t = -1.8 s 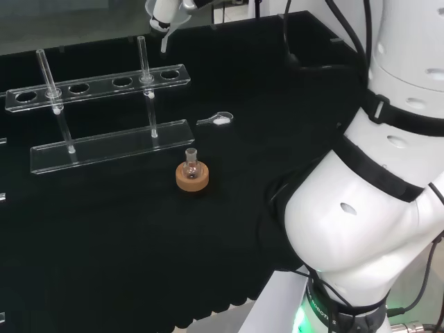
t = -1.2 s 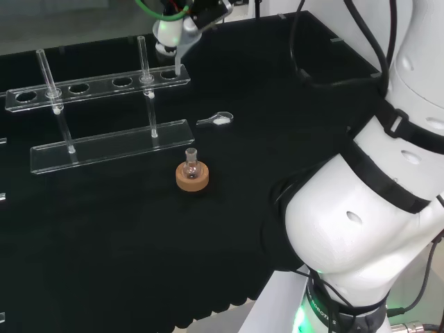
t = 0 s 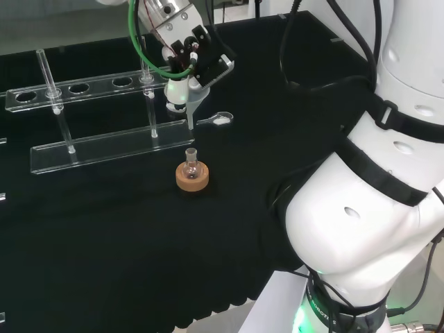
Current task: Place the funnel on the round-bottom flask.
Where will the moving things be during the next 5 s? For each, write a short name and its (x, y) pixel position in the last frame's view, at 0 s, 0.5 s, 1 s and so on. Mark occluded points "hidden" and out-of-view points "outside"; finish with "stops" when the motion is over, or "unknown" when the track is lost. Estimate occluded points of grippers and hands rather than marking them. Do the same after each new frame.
translucent plastic funnel: (194, 99) (195, 107) (195, 114) (194, 119) (192, 123) (193, 126) (194, 127) (197, 129) (202, 131) (200, 134) (198, 137)
robot's hand: (180, 99) (184, 101) (182, 114) (179, 123) (178, 125) (180, 129) (182, 128) (185, 131) (191, 133) (186, 136) (186, 140)

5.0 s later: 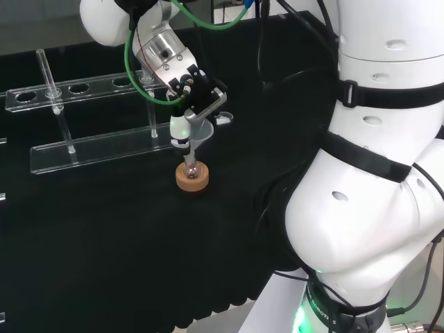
robot's hand: (186, 140) (188, 137) (193, 133) (188, 135) (187, 135) (186, 135) (185, 134) (187, 134) (184, 135) (183, 137) (170, 133)

